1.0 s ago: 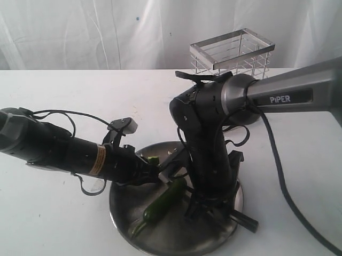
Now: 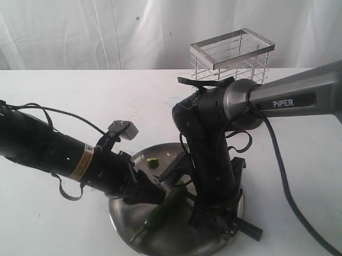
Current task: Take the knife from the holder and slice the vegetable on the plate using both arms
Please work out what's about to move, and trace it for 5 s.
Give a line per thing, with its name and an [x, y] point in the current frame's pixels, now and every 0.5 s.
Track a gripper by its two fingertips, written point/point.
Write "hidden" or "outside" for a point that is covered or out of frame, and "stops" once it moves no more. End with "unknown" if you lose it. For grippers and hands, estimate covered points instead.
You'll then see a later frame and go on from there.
black knife: [214, 209] [215, 208] [215, 207] [215, 204] [212, 198] [202, 189] [196, 190] [192, 188] [188, 185] stops
green cucumber: [164, 209] [164, 210] [164, 209] [160, 206] [159, 192] [155, 181] [144, 178] [141, 187] [140, 193] stops
round cucumber slice: hidden hidden hidden hidden hidden hidden [157, 193] [148, 204] [147, 207] stops
robot's left gripper: [156, 195]/[170, 200] [161, 220]/[178, 232] [160, 213]/[174, 220] [158, 204]/[172, 210] [157, 190]/[172, 197] [159, 187]/[174, 194] [146, 172]/[161, 180] [142, 169]/[157, 176] [141, 183]/[163, 193] [153, 138]/[160, 141] [139, 136]/[141, 136]
robot's right gripper: [225, 236]/[229, 228] [225, 235]/[229, 228] [225, 234]/[229, 227] [226, 231]/[230, 224] [228, 230]/[232, 222] [210, 215]/[215, 208] [203, 218]/[207, 212] [209, 215]/[214, 208] [182, 202]/[200, 188] [176, 159]/[187, 154] [203, 120]/[203, 120]

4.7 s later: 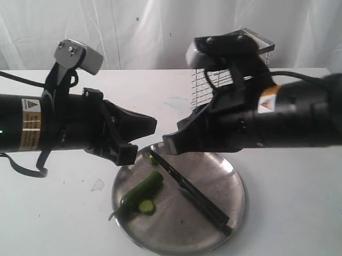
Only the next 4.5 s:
robot's left gripper: [158, 126]/[159, 127] [141, 140]/[143, 141] [142, 140]/[143, 141] [142, 141]/[144, 142] [142, 141]/[144, 142] [131, 137]/[133, 137] [83, 197]/[85, 200] [30, 215]/[32, 217] outside outside
robot's right gripper: [181, 127]/[182, 127] [225, 124]/[225, 124] [245, 120]/[245, 120] [327, 181]/[327, 181] [326, 197]/[326, 197] [326, 197]/[326, 197] [328, 196]/[328, 196] [327, 196]/[328, 196] stops

